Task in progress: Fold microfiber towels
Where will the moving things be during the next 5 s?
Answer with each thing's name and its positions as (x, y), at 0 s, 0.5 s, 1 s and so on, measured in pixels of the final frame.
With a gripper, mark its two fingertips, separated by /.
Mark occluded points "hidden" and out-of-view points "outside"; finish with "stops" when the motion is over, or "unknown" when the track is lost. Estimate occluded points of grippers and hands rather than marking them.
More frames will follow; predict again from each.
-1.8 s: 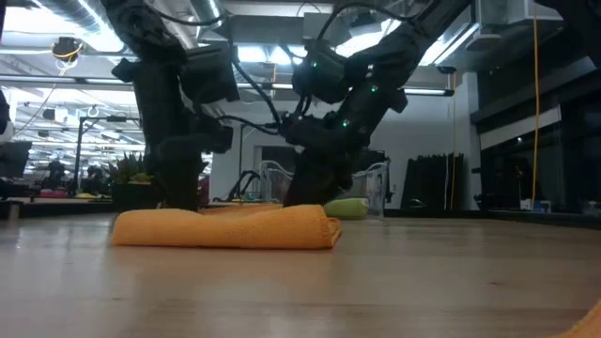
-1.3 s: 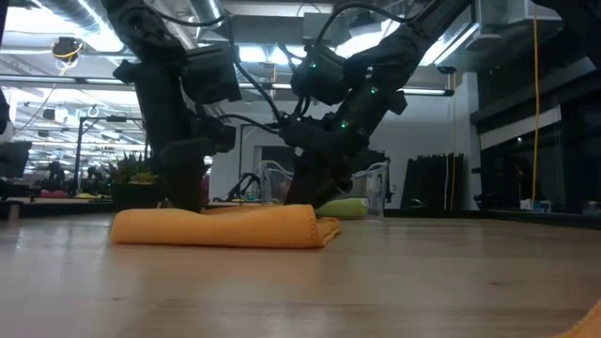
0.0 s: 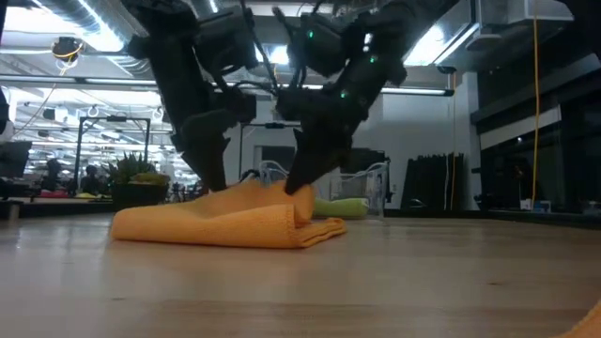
orange microfiber towel: (232, 220) (232, 220) (231, 220) (231, 221) (231, 224) (232, 225) (234, 224) (236, 224) (235, 223) (233, 217) (232, 204)
robot's left gripper: (222, 197)/(222, 197) (220, 172)/(220, 172) (211, 188)/(211, 188) (210, 189)/(214, 191) (202, 204)/(207, 207) (204, 215)/(210, 218) (204, 216)/(210, 219) (204, 216)/(211, 218) (216, 223)/(217, 224) (224, 191)/(224, 191) (213, 153)/(213, 153)
robot's right gripper: (287, 195)/(287, 195) (287, 183)/(287, 183) (285, 199)/(290, 200) (283, 207)/(297, 208) (283, 208)/(297, 209) (283, 208)/(300, 211) (281, 240)/(299, 238) (287, 244)/(290, 243) (292, 235)/(292, 235) (287, 220)/(287, 220) (264, 182)/(265, 182)

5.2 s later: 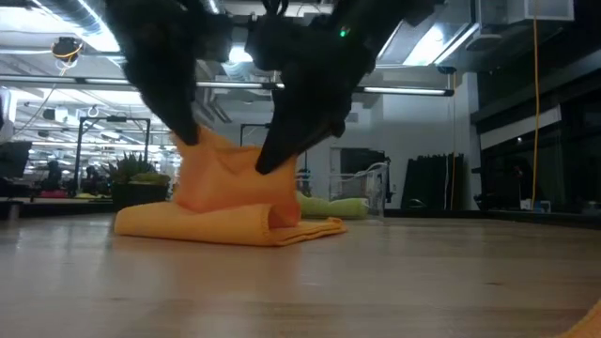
orange microfiber towel: (231, 199) (193, 171) (202, 184) (212, 196) (221, 208) (229, 216) (228, 219) (225, 226) stops
robot's left gripper: (193, 145)/(193, 145) (89, 94)/(89, 94) (21, 47)/(21, 47) (178, 123)/(178, 123) (216, 169)/(216, 169) (230, 175)/(230, 175) (233, 177)/(235, 175) (205, 132)/(206, 127) (129, 76)/(125, 65) (112, 78)/(99, 63) (144, 192)/(123, 196)
robot's right gripper: (260, 177)/(261, 177) (203, 102)/(204, 103) (179, 50)/(180, 52) (258, 161)/(259, 161) (295, 185)/(295, 185) (304, 199)/(305, 199) (305, 203)/(316, 199) (323, 172)/(330, 169) (325, 181)/(327, 182) (277, 194)/(280, 193) (270, 192)/(272, 190)

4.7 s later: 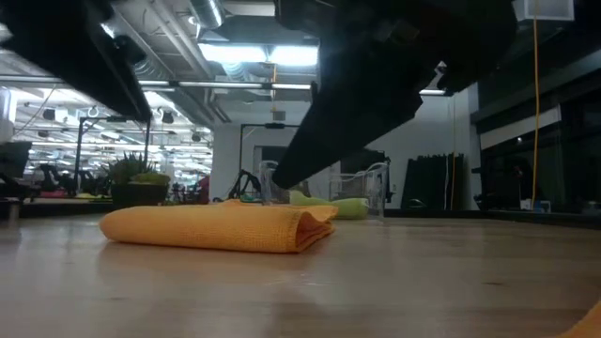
orange microfiber towel: (225, 226) (225, 227) (224, 227) (222, 228) (221, 228) (218, 212) (198, 166) (183, 209) (179, 223) stops
robot's left gripper: (150, 123)/(135, 119) (140, 200)/(107, 207) (153, 201)/(116, 208) (136, 246)/(96, 263) (131, 259)/(110, 271) (114, 215)/(114, 215) outside (108, 179)/(108, 179) (111, 198)/(98, 194) (106, 195)/(77, 185) (161, 115)/(148, 76)
robot's right gripper: (276, 194)/(279, 191) (253, 211)/(258, 202) (252, 250)/(257, 232) (261, 284)/(268, 261) (275, 288)/(278, 272) (289, 248)/(289, 248) (330, 67)/(329, 69) (294, 183)/(294, 183) (285, 203)/(286, 202) (280, 141)/(281, 152) (321, 93)/(326, 101)

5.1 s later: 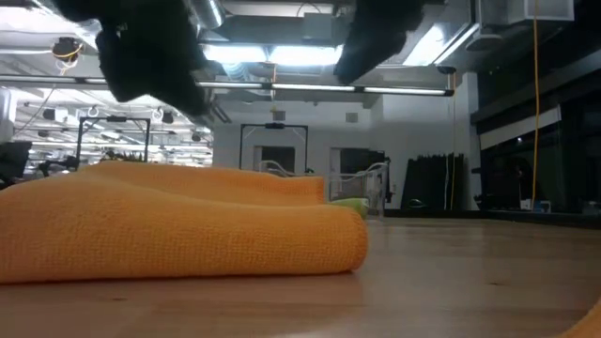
orange microfiber towel: (178, 223) (178, 225) (223, 225) (254, 223) (261, 218) (255, 217) stops
robot's left gripper: (202, 113)/(200, 73) (249, 188)/(258, 184) (250, 250)/(241, 277) (295, 250)/(272, 265) (294, 173)/(277, 181) (242, 154)/(257, 152) (253, 172)/(272, 167) (255, 227)/(273, 230) (264, 215)/(266, 224) (250, 168)/(251, 167) (232, 179)/(234, 182)
robot's right gripper: (336, 83)/(340, 90) (388, 42)/(389, 52) (393, 42)/(394, 52) (400, 48)/(400, 57) (401, 50)/(402, 58) (403, 51)/(403, 59) (399, 51)/(400, 58) (398, 51)/(400, 58) (405, 65)/(405, 70) (383, 60)/(389, 72) (314, 156)/(335, 180)

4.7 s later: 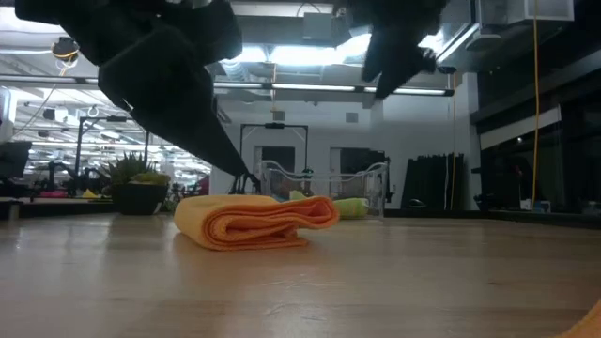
orange microfiber towel: (254, 221) (257, 220) (260, 219) (262, 218) (265, 217) (275, 212) (292, 134) (314, 107) (329, 150) (331, 170) (330, 174)
robot's left gripper: (242, 172)/(242, 173) (218, 194)/(217, 201) (208, 210)/(203, 221) (213, 230)/(212, 246) (229, 222)/(232, 235) (233, 179)/(233, 188) (212, 89)/(209, 81) (220, 101)/(220, 96) (232, 114)/(236, 112) (236, 119)/(241, 117) (235, 119)/(240, 118)
robot's right gripper: (365, 85)/(377, 103) (287, 184)/(309, 215) (270, 217)/(300, 242) (245, 231)/(280, 260) (241, 237)/(267, 259) (253, 247)/(255, 249) (285, 132)/(286, 133) (310, 98)/(310, 98) (325, 154)/(325, 154) (336, 176)/(335, 176) (328, 174)/(323, 175)

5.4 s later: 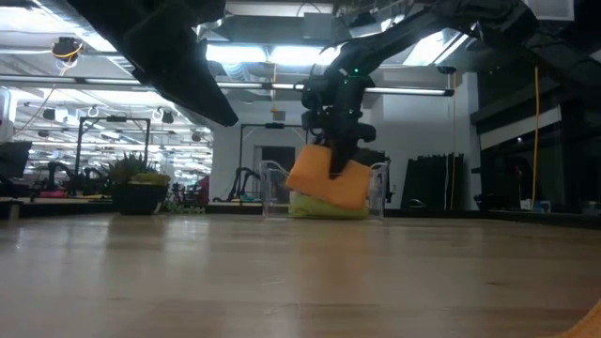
orange microfiber towel: (329, 177) (324, 190) stops
teal microfiber towel: hidden hidden hidden hidden hidden (6, 225) (104, 234) (148, 238) (148, 238) (148, 238) (153, 239)
robot's left gripper: (230, 124)/(235, 123) (230, 124)/(234, 124) (230, 124)/(234, 124) (225, 130)/(228, 128) (113, 131)/(102, 121) outside (259, 190)/(272, 188) (178, 178)/(183, 179) (176, 209)/(179, 216) (171, 234)/(168, 245) (176, 232)/(174, 240)
robot's right gripper: (331, 178)/(326, 178) (316, 176)/(310, 172) (323, 176)/(322, 169) (326, 108)/(332, 106) (356, 75)/(358, 80) outside/(384, 2) outside outside outside outside/(381, 3) (369, 118)/(358, 123)

